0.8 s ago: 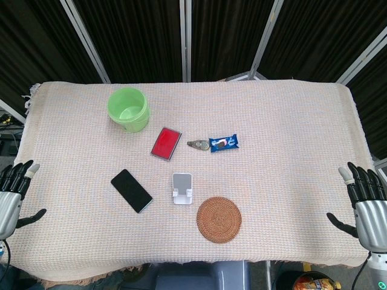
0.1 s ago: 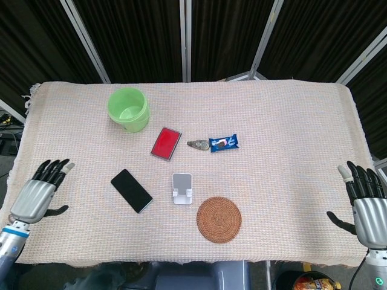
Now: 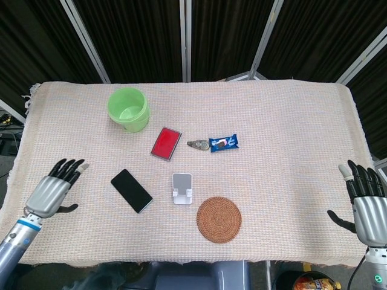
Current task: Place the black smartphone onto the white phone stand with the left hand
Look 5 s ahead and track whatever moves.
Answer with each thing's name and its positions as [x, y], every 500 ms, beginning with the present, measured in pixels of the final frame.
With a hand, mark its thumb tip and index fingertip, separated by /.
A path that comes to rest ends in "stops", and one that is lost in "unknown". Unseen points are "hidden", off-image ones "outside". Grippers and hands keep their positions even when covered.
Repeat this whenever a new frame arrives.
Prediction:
black smartphone: [132, 191] [132, 191] [132, 191] [131, 193] [133, 180] [159, 171] [174, 169] [179, 171] [181, 174] [183, 177] [183, 177]
left robot hand: [78, 205]/[88, 164] [112, 205]/[134, 179] [120, 204]/[141, 184] [122, 202]/[146, 185] [123, 192]/[146, 173] [148, 181]/[174, 182] [160, 177]/[189, 187] [165, 175]/[193, 187] [168, 176]/[196, 188] [169, 177]/[206, 185] [167, 171]/[212, 174]
right robot hand: [328, 211]/[340, 165] [333, 208]/[345, 163] [335, 208]/[348, 163] [337, 207]/[350, 162] [337, 207]/[352, 162] [340, 207]/[357, 161] [344, 207]/[364, 161] [348, 207]/[368, 160] [350, 207]/[372, 160] stops

